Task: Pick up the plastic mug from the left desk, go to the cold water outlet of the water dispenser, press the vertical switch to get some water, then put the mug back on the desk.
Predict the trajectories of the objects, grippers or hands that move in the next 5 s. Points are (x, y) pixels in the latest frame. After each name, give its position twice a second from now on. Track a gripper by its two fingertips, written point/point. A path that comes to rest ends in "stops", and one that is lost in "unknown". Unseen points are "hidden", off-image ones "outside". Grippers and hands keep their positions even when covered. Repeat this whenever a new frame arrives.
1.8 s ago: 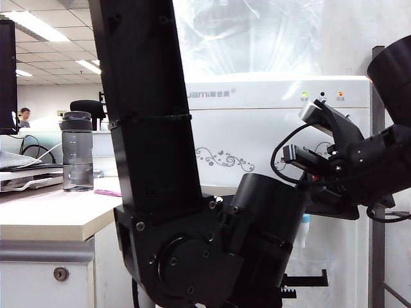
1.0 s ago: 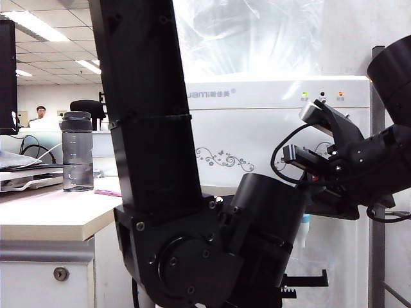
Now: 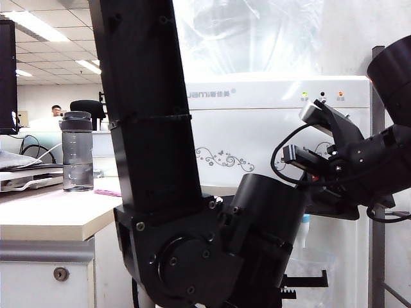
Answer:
robot's right gripper: (290, 210)/(290, 210) (290, 210)/(290, 210) (290, 210)/(290, 210) (290, 210)/(290, 210) (288, 204)/(288, 204) (287, 196)/(287, 196) (289, 181)/(289, 181) (290, 155)/(290, 155) (300, 136)/(300, 136) (316, 105)/(316, 105) (347, 80)/(347, 80)

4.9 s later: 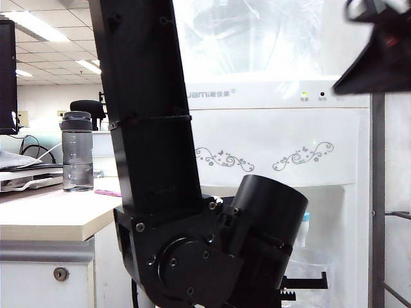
clear plastic mug: (304, 286) (304, 286) (304, 286) (304, 286) (307, 287) (317, 292) (334, 292) (345, 280) (349, 266) (351, 257) (360, 246)
robot's left gripper: (250, 282)/(255, 282) (250, 282)/(255, 282) (250, 282)/(255, 282) (250, 282)/(255, 282) (251, 283)/(256, 283) (265, 289)/(270, 289) (279, 294)/(284, 294) (292, 268)/(297, 268) (294, 255)/(299, 255) (298, 238)/(303, 239) (301, 232)/(306, 232)
robot's right gripper: (337, 87)/(337, 87) (372, 67)/(372, 67) (391, 66)/(391, 66) (396, 75)/(396, 75) (396, 74)/(396, 74) (396, 74)/(396, 74) (396, 74)/(396, 74) (397, 74)/(397, 74) (401, 75)/(401, 75) outside outside

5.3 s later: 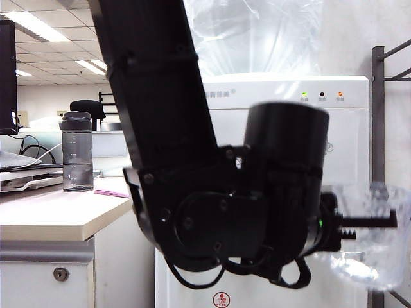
clear plastic mug: (369, 235) (367, 257) (361, 224) (362, 197) (360, 172) (357, 156) (358, 143) (355, 141) (351, 132) (345, 111) (343, 94)
robot's left gripper: (310, 219)/(315, 219) (305, 235)/(311, 236) (301, 206)/(307, 206) (303, 181)/(308, 181) (303, 162)/(308, 161) (299, 150)/(304, 149) (299, 140)/(304, 139) (295, 137)/(301, 136) (295, 132)/(301, 131) (289, 113)/(294, 112) (286, 110)/(291, 108)

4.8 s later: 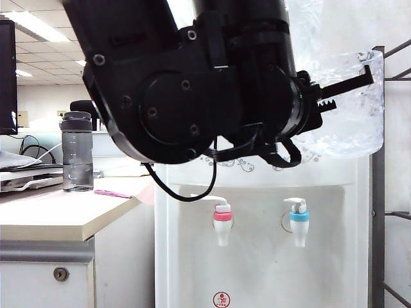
clear plastic mug: (341, 106) (346, 80) (316, 46) (260, 29) (189, 12) (130, 10) (85, 16) (52, 29) (58, 63) (71, 102) (71, 137)
robot's left gripper: (286, 110)/(291, 108) (292, 95)/(298, 94) (279, 67)/(284, 65) (225, 41)/(230, 40) (155, 22)/(159, 21) (100, 17)/(105, 17) (54, 16)/(59, 16) (17, 35)/(21, 35) (26, 62)/(30, 62) (38, 102)/(42, 102) (35, 132)/(39, 132)

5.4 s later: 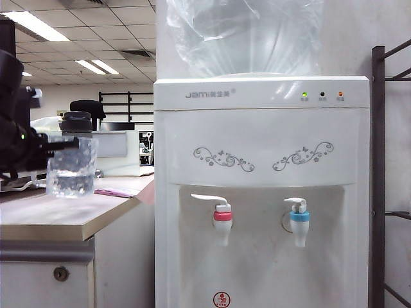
clear plastic mug: (69, 167) (65, 182) (64, 183) stops
robot's left gripper: (37, 164)/(41, 163) (32, 182)/(36, 181) (30, 187)/(34, 187) (14, 186)/(41, 184) outside/(23, 193) (9, 175)/(13, 174) (8, 155)/(12, 154) outside outside outside outside

